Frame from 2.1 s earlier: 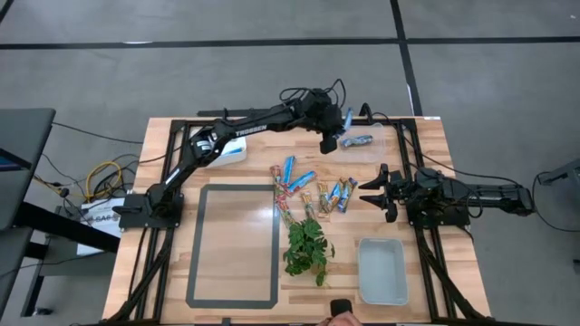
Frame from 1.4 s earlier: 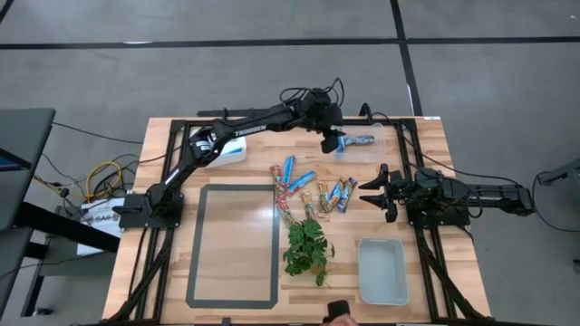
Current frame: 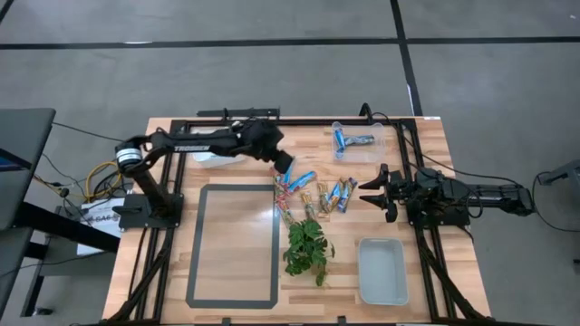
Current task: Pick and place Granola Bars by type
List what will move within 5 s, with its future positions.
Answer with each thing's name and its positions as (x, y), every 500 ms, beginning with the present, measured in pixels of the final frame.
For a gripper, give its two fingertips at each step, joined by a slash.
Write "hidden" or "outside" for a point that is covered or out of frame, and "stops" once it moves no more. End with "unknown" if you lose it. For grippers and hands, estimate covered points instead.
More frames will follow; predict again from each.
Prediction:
robot's left gripper: (285, 155)/(290, 159) (272, 168)/(278, 172) (270, 178)/(272, 186) (273, 198)/(269, 207) (285, 208)/(280, 215) (270, 211)/(266, 220) (246, 199)/(245, 208) (239, 193)/(239, 203) (231, 194)/(230, 203) (226, 200)/(223, 210) (226, 201)/(223, 211)

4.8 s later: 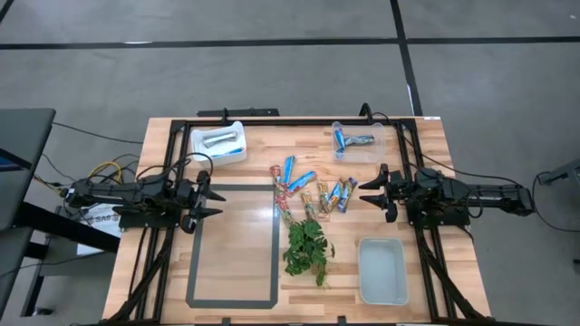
blue and gold granola bar: (346, 195) (346, 195) (346, 195) (346, 195) (346, 195) (346, 195) (346, 195) (343, 194) (338, 185) (331, 163) (330, 143)
robot's right gripper: (359, 197)/(358, 188) (359, 197)/(358, 188) (359, 197)/(358, 188) (359, 195)/(359, 195) (355, 188)/(362, 185) (341, 192)/(349, 191) (344, 194)/(353, 193) (337, 196)/(345, 195) (337, 191)/(337, 191) (325, 160)/(326, 160) (328, 138)/(328, 138)

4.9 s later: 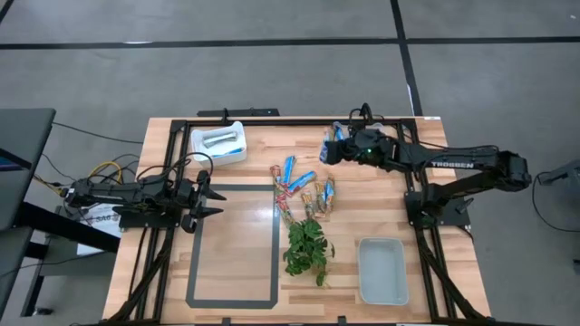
blue and gold granola bar: (325, 146) (348, 129) (364, 122) (366, 134) (367, 141) stops
blue and gold granola bar: (329, 194) (329, 194) (329, 194) (329, 194) (329, 194) (329, 194) (329, 194) (329, 194) (325, 194) (324, 194) (317, 185)
robot's right gripper: (325, 142)/(326, 142) (352, 122)/(352, 122) (358, 125)/(360, 125) (354, 130)/(362, 130) (328, 154)/(335, 153) (328, 188)/(335, 186) (327, 190)/(335, 187) (329, 195)/(337, 190) (322, 199)/(328, 195) (323, 197)/(324, 197) (314, 185)/(314, 185)

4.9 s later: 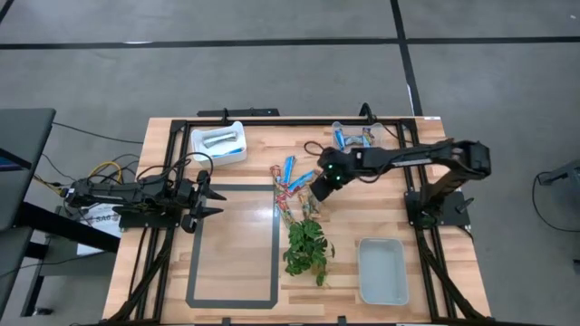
blue and gold granola bar: (319, 187) (307, 176) (289, 170) (269, 172) (263, 170) (262, 168) (261, 165) (241, 146) (219, 137) (214, 142) hidden
robot's left gripper: (226, 200)/(223, 210) (213, 165)/(210, 169) (221, 167)/(218, 168) (246, 164)/(245, 166) (264, 165)/(264, 167) (269, 165)/(269, 166) (267, 156)/(267, 156) (257, 145)/(258, 146) (226, 125)/(227, 125) (211, 135)/(215, 136) (226, 131)/(234, 134)
robot's right gripper: (317, 189)/(317, 189) (303, 175)/(303, 175) (294, 170)/(294, 170) (266, 176)/(266, 175) (262, 172)/(262, 172) (262, 173)/(262, 173) (262, 169)/(262, 168) (269, 158)/(274, 149) (275, 157)/(282, 148) (278, 159)/(285, 150) (289, 166)/(298, 159)

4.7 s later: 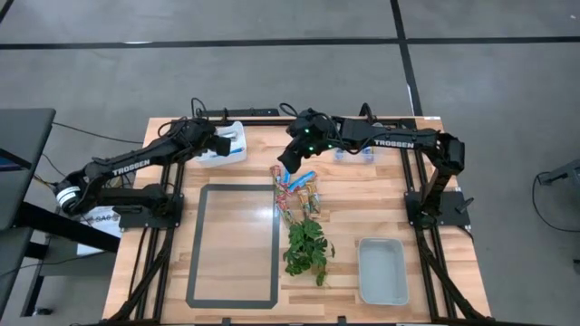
gold granola bar: (314, 198) (312, 198) (311, 198) (309, 198) (302, 191) (296, 183) (284, 162) (271, 148) stops
robot's left gripper: (209, 135)/(217, 137) (246, 126)/(251, 131) (252, 143)/(245, 149) (255, 159)/(248, 165) (256, 159)/(249, 165) (262, 159)/(257, 165) (264, 149)/(263, 154) (263, 144)/(264, 148) (267, 143)/(267, 147) (270, 141)/(270, 144) (270, 142)/(270, 143)
robot's right gripper: (278, 159)/(285, 151) (303, 175)/(313, 168) (308, 198)/(318, 190) (310, 207)/(319, 198) (310, 205)/(315, 200) (307, 196)/(309, 194) (285, 161)/(286, 160) (268, 156)/(269, 155) stops

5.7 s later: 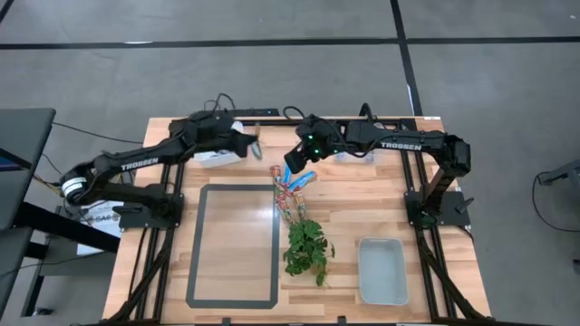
gold granola bar: (256, 142) (218, 133) (216, 135) (216, 139) hidden hidden hidden hidden hidden hidden hidden
gold granola bar: (300, 206) (300, 206) (300, 206) (300, 206) (300, 206) (300, 206) (300, 206) (298, 205) (296, 204) (287, 178) (275, 147)
robot's left gripper: (257, 136)/(258, 137) (220, 125)/(222, 126) (218, 130)/(220, 131) (215, 134)/(222, 138) (248, 132)/(251, 137) (258, 140)/(255, 147) (261, 148)/(257, 155) (262, 151)/(258, 158) (263, 151)/(259, 157) (265, 147)/(264, 152) (262, 141)/(264, 145)
robot's right gripper: (288, 161)/(298, 154) (288, 160)/(299, 154) (288, 160)/(298, 153) (288, 160)/(298, 154) (294, 173)/(304, 165) (300, 192)/(310, 184) (299, 215)/(308, 206) (298, 215)/(304, 209) (297, 206)/(297, 205) (284, 176)/(285, 176) (273, 148)/(274, 148)

